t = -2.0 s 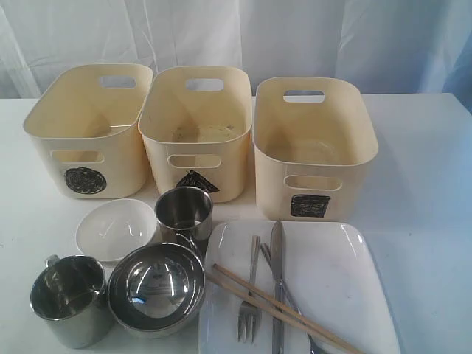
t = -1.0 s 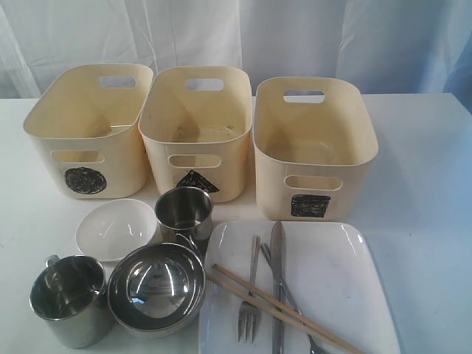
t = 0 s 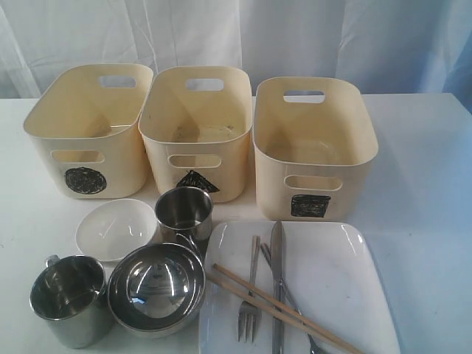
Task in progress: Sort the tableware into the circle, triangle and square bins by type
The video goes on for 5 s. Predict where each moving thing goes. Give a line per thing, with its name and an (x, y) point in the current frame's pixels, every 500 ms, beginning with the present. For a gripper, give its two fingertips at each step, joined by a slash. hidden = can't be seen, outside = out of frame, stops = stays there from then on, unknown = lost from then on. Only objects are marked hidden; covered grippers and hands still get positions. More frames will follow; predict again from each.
black gripper: outside outside outside outside outside outside (50, 238)/(22, 236) (69, 248)/(34, 245) (66, 264)/(36, 265) (58, 274)/(30, 277) (57, 280)/(30, 283)

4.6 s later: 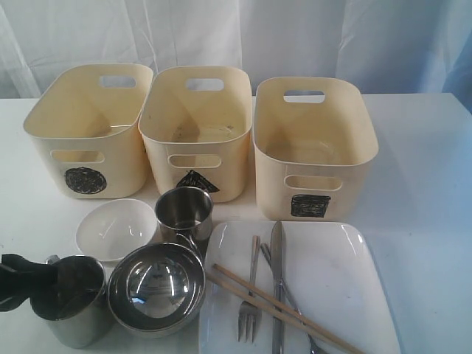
steel mug: (72, 302) (71, 302) (69, 301) (64, 295) (67, 258) (48, 179) (31, 105) (60, 91) (68, 104) (94, 121) (90, 130)
small white bowl: (117, 232) (117, 232) (117, 232) (117, 231) (118, 226) (119, 219) (120, 212) (125, 209) (114, 214) stops
steel bowl: (156, 290) (156, 290) (156, 290) (158, 288) (165, 279) (158, 278) (153, 277) stops
black gripper: (57, 275)/(28, 279) (57, 281)/(31, 285) (54, 286)/(31, 291) (47, 284)/(26, 291) (52, 246)/(31, 254) (34, 172)/(18, 181) (20, 103)/(8, 111) (54, 92)/(38, 100) (63, 112)/(47, 114) (67, 117)/(62, 104) (57, 76)/(51, 89)

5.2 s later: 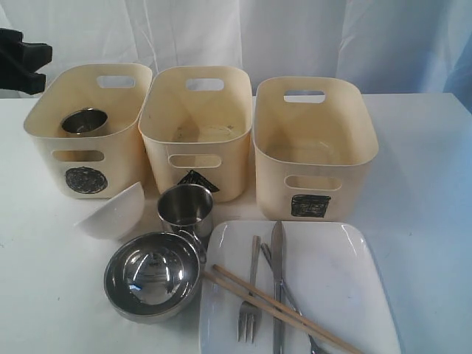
small white bowl: (114, 213) (114, 213) (114, 213) (114, 213) (114, 213) (105, 207) (97, 203) (102, 160) (83, 118) (41, 77) (34, 62)
black gripper: (51, 53)/(44, 83) (83, 100)/(63, 83) (79, 143)/(58, 126) (99, 196)/(80, 178) (107, 223)/(90, 205) (111, 230)/(92, 215) (114, 228)/(99, 218) (119, 190)/(100, 178) (103, 152)/(79, 139) (70, 112)/(46, 102) (66, 96)/(45, 88)

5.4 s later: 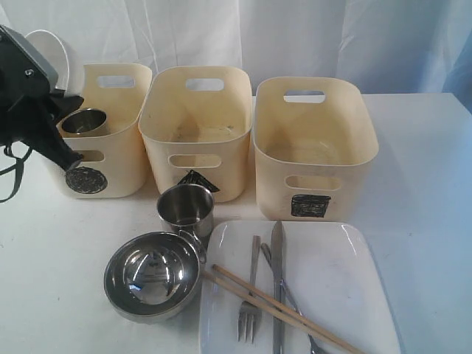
small white bowl: (54, 66) (62, 76) (81, 120) (94, 145) (92, 147) stops
steel bowl: (153, 277) (153, 277) (153, 277) (153, 277) (153, 277) (153, 277) (153, 277) (153, 277) (153, 277) (150, 277) (145, 269)
black gripper: (83, 100)/(65, 94) (91, 106)/(74, 98) (100, 114)/(86, 99) (106, 127)/(93, 111) (105, 147)/(94, 136) (108, 183)/(99, 172) (130, 217)/(113, 205) (143, 242)/(119, 228) (142, 255)/(115, 239) (140, 257)/(116, 243) (137, 243)/(117, 238)

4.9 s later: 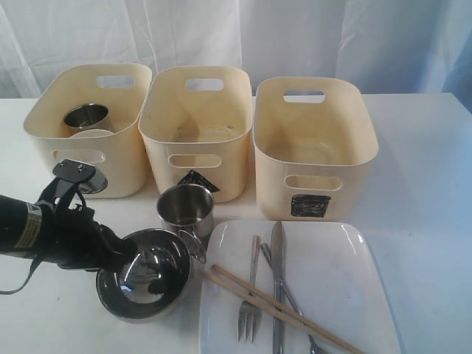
steel bowl: (145, 275) (130, 233) (77, 164) (77, 133) (77, 102) (82, 104) (91, 129) (94, 137) stops
black gripper: (136, 250)/(117, 244) (120, 205)/(101, 204) (58, 136)/(43, 139) (72, 120)/(58, 117) (86, 103)/(72, 96) (92, 95)/(77, 82) (92, 95)/(74, 74) (80, 63)/(58, 36) (69, 56)/(55, 29) (73, 91)/(58, 67) (84, 136)/(56, 115)

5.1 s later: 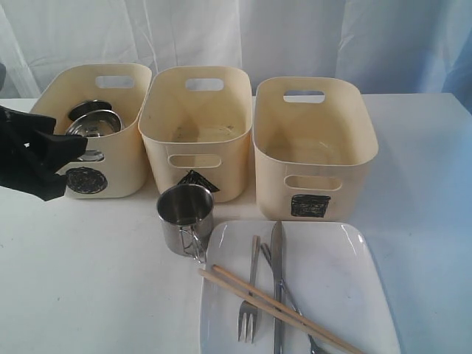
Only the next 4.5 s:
black gripper: (86, 145)/(55, 125) (86, 145)/(55, 125) (91, 149)/(60, 131) (115, 157)/(87, 143) (139, 166)/(113, 155) (158, 177)/(134, 170) (167, 188)/(143, 180) (178, 196)/(152, 188) (179, 204)/(158, 196) (179, 215)/(158, 204)

